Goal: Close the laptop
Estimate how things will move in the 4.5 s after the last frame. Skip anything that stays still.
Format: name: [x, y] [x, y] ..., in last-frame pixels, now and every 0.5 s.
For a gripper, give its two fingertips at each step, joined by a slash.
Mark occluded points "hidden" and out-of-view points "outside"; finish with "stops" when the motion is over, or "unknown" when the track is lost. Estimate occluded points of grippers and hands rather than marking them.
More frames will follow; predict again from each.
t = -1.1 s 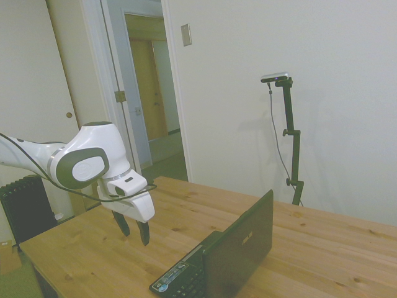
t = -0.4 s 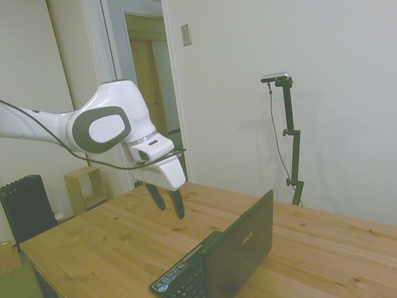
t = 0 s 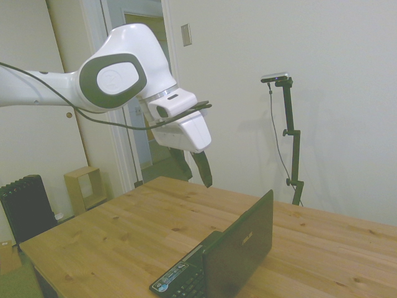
black laptop: [221, 259] [221, 259] [221, 259] [221, 259] [221, 259] [221, 259] [221, 259] [218, 258] [214, 263] [210, 268]
gripper: [209, 184]/[191, 178] [260, 209]/[234, 195] [312, 288]/[276, 257] [314, 281]/[279, 256] [307, 273]/[274, 250] [285, 255]/[269, 245] [269, 243]/[265, 241] [249, 233]/[249, 233] [209, 226]/[209, 226] [193, 249]/[193, 249]

